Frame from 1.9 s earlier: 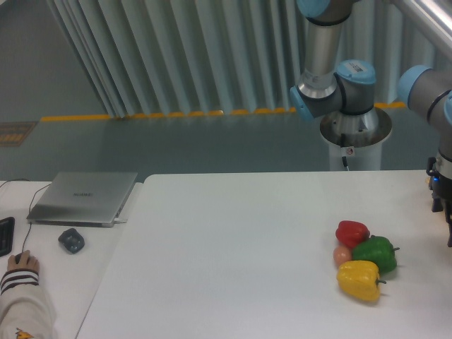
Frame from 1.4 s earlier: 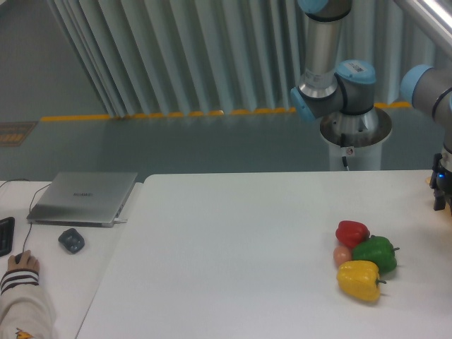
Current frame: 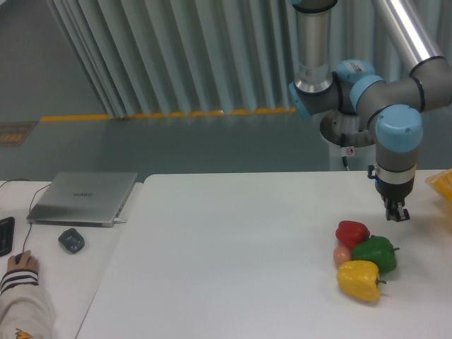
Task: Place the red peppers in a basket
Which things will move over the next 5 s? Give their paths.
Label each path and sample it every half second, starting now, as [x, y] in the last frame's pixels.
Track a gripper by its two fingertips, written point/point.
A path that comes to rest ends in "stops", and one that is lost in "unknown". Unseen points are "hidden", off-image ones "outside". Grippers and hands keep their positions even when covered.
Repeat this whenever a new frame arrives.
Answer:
green bell pepper: [375, 255] [375, 255] [375, 255] [375, 256] [377, 259] [379, 261] [378, 261] [378, 261] [374, 264] [361, 267] [345, 268]
yellow bell pepper: [359, 280] [359, 280] [359, 280] [359, 281] [359, 283] [359, 285] [359, 285] [359, 285] [357, 286] [348, 293] [339, 301]
gripper: [391, 218]/[391, 217] [382, 227]/[382, 226] [383, 232]/[382, 231] [379, 234]/[378, 233] [384, 240]/[383, 239] [381, 246]/[381, 246] [394, 234]/[394, 234] [402, 244]/[402, 243] [402, 253]/[401, 253] [390, 260]/[389, 259] [372, 267]/[372, 266]

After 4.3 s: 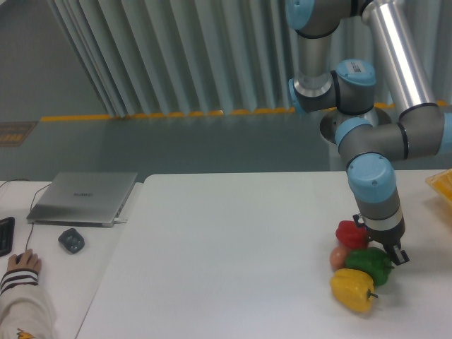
red bell pepper: [352, 234] hidden hidden [355, 237] [355, 237] [355, 237] [355, 237] [355, 236] [373, 226] [401, 210] [416, 202]
green bell pepper: [369, 266] [352, 267] [337, 268] [326, 267] stops
yellow bell pepper: [352, 290] [343, 297] [335, 303] stops
brown egg: [340, 258] [338, 252] [336, 248] [336, 249] [336, 249] [336, 249] [336, 249] [337, 249] [339, 248] [343, 245] [351, 240]
gripper: [396, 257]/[396, 256] [383, 263]/[383, 262] [362, 269]/[362, 268] [357, 276]/[345, 257] [364, 269]/[352, 239] [362, 253]/[360, 221] [358, 249]/[357, 217] [359, 251]/[358, 223] [361, 243]/[361, 233] [390, 224]/[388, 215] outside

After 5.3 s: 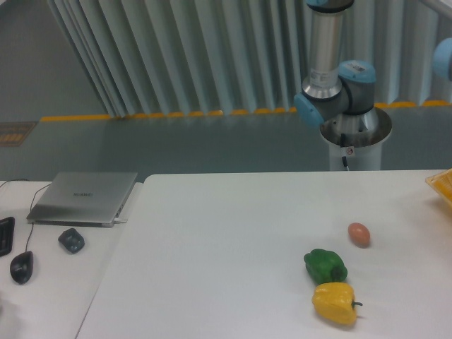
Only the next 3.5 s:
brown egg: [359, 234] [373, 225] [379, 222] [386, 216] [400, 206] [413, 196] [420, 190] [432, 179]
gripper: outside outside outside outside outside outside/[427, 203] [450, 240]/[432, 210] outside/[438, 212]

